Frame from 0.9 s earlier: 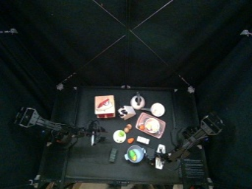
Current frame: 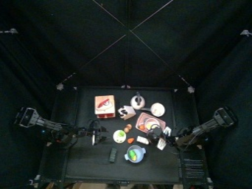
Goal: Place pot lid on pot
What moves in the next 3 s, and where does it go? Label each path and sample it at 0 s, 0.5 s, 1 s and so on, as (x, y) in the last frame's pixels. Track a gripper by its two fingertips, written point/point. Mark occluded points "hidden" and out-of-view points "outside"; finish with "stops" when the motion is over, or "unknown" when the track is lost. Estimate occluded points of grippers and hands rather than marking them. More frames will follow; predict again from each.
dark transparent pot lid: (154, 137) (151, 123) stops
robot's right gripper: (152, 139)/(155, 133) (150, 125)/(154, 121) (150, 124)/(154, 122) stops

